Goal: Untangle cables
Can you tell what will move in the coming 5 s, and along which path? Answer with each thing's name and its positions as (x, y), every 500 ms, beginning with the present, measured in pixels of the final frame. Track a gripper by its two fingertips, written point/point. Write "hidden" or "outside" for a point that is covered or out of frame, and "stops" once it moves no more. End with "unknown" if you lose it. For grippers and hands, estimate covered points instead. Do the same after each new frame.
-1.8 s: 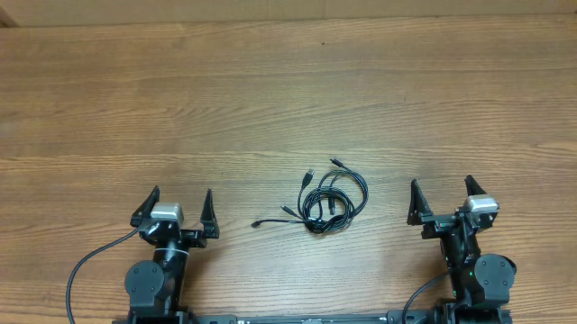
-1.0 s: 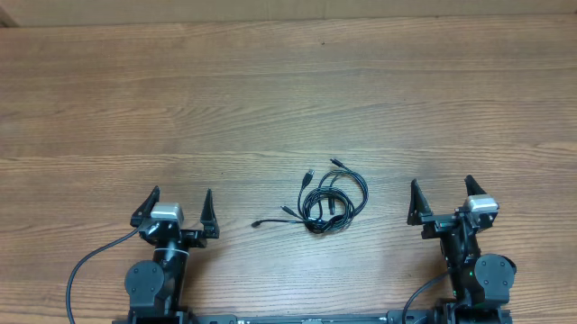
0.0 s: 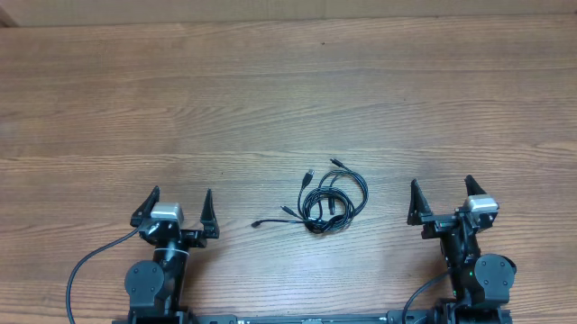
black cable with silver plugs: (332, 200) (332, 200) (332, 200) (332, 200) (332, 200) (332, 200) (332, 200) (332, 200) (332, 200) (308, 187) (298, 180)
black cable with black plugs: (323, 208) (323, 208) (323, 208) (323, 208) (323, 208) (323, 208) (323, 208) (323, 208) (323, 208) (301, 193) (293, 185)
robot's left gripper: (160, 189)/(209, 192) (160, 189)/(209, 192) (160, 189)/(209, 192) (160, 189)/(208, 191) (172, 189)/(217, 193) (179, 190)/(220, 194) stops
robot's right gripper: (417, 182)/(466, 177) (417, 182)/(466, 177) (417, 182)/(466, 177) (417, 182)/(466, 177) (417, 182)/(466, 177) (405, 186)/(446, 178) (381, 208)/(389, 208) (374, 197)/(391, 217) (332, 196)/(355, 201) (325, 191)/(326, 191) (306, 173)/(306, 173)

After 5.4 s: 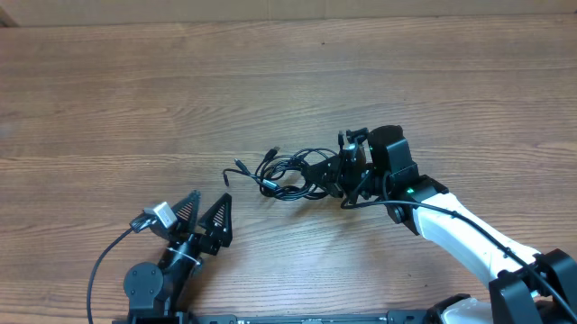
black cable with silver plugs: (294, 175) (297, 179) (297, 179) (298, 181) (298, 182) (298, 182) (301, 188) (315, 194) (333, 198) stops
black cable with black plugs: (288, 179) (291, 183) (291, 182) (293, 183) (295, 184) (296, 184) (301, 191) (316, 198) (334, 202) stops
robot's left gripper: (199, 194)/(228, 197) (208, 211)/(231, 206) (229, 210)/(240, 183) (265, 222)/(267, 190) (275, 211)/(278, 187) (273, 207)/(275, 187) (273, 196)/(273, 195) (252, 183)/(252, 183) (243, 203)/(248, 173) (272, 213)/(280, 190) (295, 209)/(301, 193)
robot's right gripper: (306, 174)/(306, 174) (308, 180)/(308, 180) (308, 180)/(308, 180) (308, 179)/(308, 179) (309, 183)/(309, 183) (309, 183)/(309, 183) (310, 184)/(310, 185) (336, 211)/(336, 211) (342, 204)/(343, 204) stops

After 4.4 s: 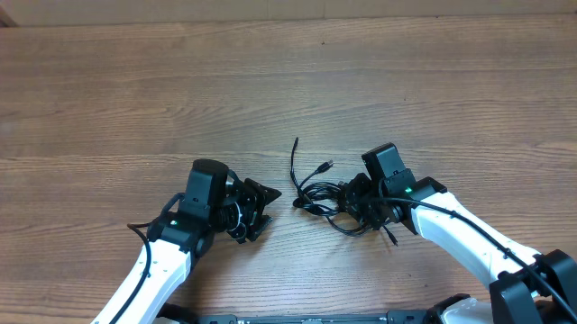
black cable with silver plugs: (333, 198) (333, 198) (333, 198) (326, 194) (314, 188) (269, 168) (256, 163) (252, 162) (248, 161) (249, 162) (257, 154)
black cable with black plugs: (334, 202) (334, 202) (334, 202) (332, 202) (327, 203) (282, 184) (269, 177) (266, 173) (264, 172) (264, 175) (271, 175)
robot's left gripper: (269, 215)/(277, 192) (293, 210)/(299, 192) (298, 208)/(302, 196) (301, 202)/(301, 202) (270, 162)/(270, 161) (210, 123)/(210, 123) (243, 181)/(249, 168) (221, 188)/(232, 171) (233, 178)/(240, 171) (239, 174)/(239, 173) (253, 156)/(253, 156)
robot's right gripper: (343, 204)/(343, 204) (343, 204)/(343, 204) (343, 204)/(343, 204) (343, 206)/(343, 206) (349, 225)/(349, 225) (318, 204)/(319, 205) (311, 194)/(326, 202) (314, 192)/(330, 199) (315, 191)/(332, 198) (311, 196)/(327, 205) (301, 191)/(313, 200)

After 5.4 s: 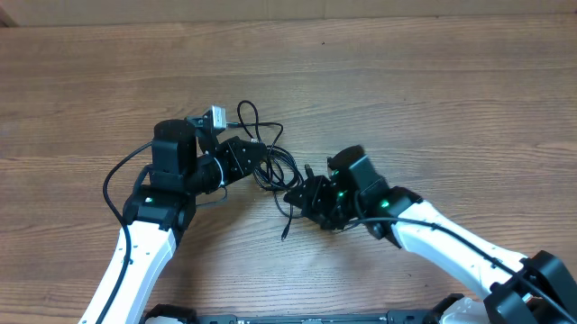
black cable with silver plugs: (266, 151) (278, 151) (290, 149) (302, 146) (311, 144) (311, 144) (311, 144) (309, 144) (307, 146) (311, 155) (314, 157)
black cable with black plugs: (278, 175) (283, 176) (284, 173) (286, 171) (287, 168) (287, 168) (287, 168) (285, 167) (280, 169) (277, 185) (284, 189)
robot's left gripper: (264, 148)/(264, 148) (278, 143)/(278, 143) (288, 110)/(288, 110) (272, 102)/(271, 102) (254, 137)/(263, 122) (237, 128)/(265, 124) (244, 124)/(266, 122) (253, 131)/(254, 131) (253, 135)/(253, 135) (269, 150)/(269, 150) (273, 151)/(273, 151)
robot's right gripper: (288, 200)/(302, 211) (288, 182)/(304, 200) (291, 182)/(307, 200) (303, 182)/(324, 201) (302, 186)/(327, 206) (308, 190)/(335, 210) (311, 190)/(338, 209) (311, 190)/(338, 209) (310, 190)/(337, 209) (282, 195)/(307, 214) (280, 196)/(299, 220)

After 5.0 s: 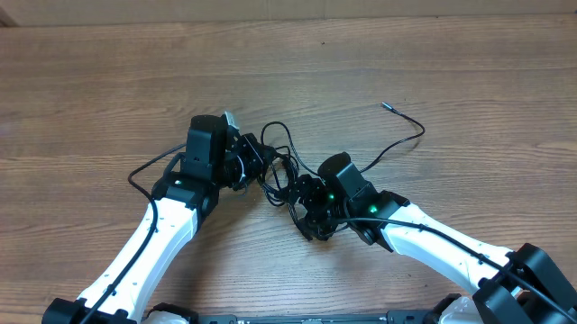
black cable with silver plugs: (314, 157) (317, 159) (284, 145) (250, 132) (237, 137) (239, 155) (242, 161) (227, 164) (182, 169) (156, 166) (174, 153)
black cable with black plugs: (284, 189) (289, 196) (307, 196) (325, 195) (336, 202) (342, 214) (339, 212) (362, 196) (398, 178) stops
robot's left gripper: (273, 151)/(273, 151) (286, 149)/(287, 149) (278, 101)/(278, 101) (207, 79)/(207, 79) (163, 84)/(163, 84) (185, 118)/(185, 118) (201, 135)/(202, 135) (192, 153)/(192, 153) (111, 210)/(111, 210) (87, 186)/(87, 186) (135, 140)/(135, 140)
robot's right gripper: (280, 196)/(299, 220) (297, 201)/(298, 203) (332, 217)/(332, 217) (353, 221)/(353, 221) (417, 219)/(417, 219) (381, 194)/(396, 214) (348, 208)/(370, 219) (412, 197)/(412, 197) (430, 193)/(435, 199) (417, 178)/(440, 205) (408, 178)/(433, 209)

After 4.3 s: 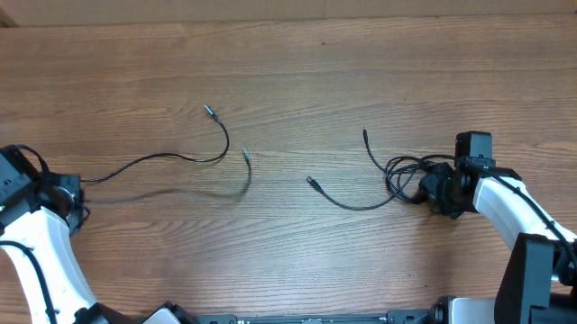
black cable with silver plugs: (149, 172) (167, 158) (185, 144) (201, 134) (206, 135) (204, 163) (200, 193) (202, 204) (194, 204) (113, 192) (98, 221)
robot's left gripper: (71, 198)/(71, 198) (104, 154)/(104, 154) (186, 130)/(186, 127) (197, 136)/(197, 136) (199, 130)/(199, 129) (194, 136)/(194, 136) (187, 190)/(188, 190) (180, 219)/(192, 204) (195, 231)/(195, 231) (93, 204)/(93, 204) (64, 222)/(64, 222)
robot's right gripper: (424, 188)/(436, 201) (414, 175)/(439, 205) (395, 182)/(421, 213) (393, 175)/(417, 207) stops

